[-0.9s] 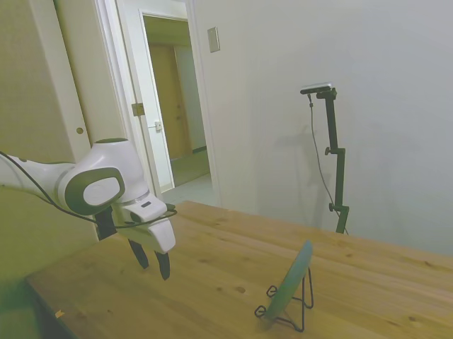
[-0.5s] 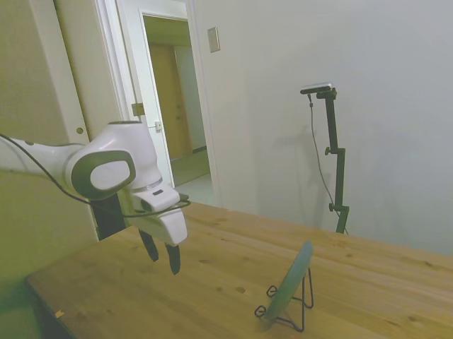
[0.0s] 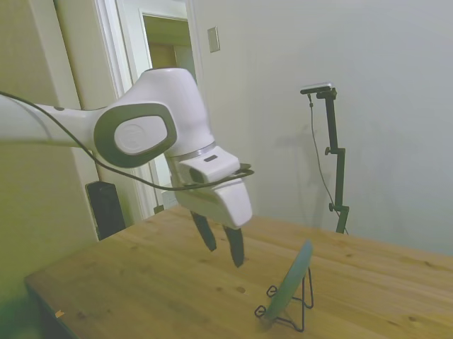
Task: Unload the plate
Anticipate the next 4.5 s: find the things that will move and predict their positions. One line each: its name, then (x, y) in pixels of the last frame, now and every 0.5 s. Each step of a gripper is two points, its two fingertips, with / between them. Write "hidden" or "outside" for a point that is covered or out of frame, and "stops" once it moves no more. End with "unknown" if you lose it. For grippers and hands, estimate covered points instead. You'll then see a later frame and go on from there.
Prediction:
green plate: (289, 284) (289, 284) (289, 284) (289, 284) (289, 284) (289, 284) (288, 284) (287, 277) (275, 248) (235, 224)
gripper: (236, 262)/(212, 248) (270, 248)/(243, 239) (297, 236)/(268, 238) (319, 249)/(288, 250) (320, 255)/(290, 255) (315, 258)/(290, 257) (311, 261)/(295, 260) (305, 259)/(303, 259) (305, 239)/(305, 239) (250, 210)/(250, 210)

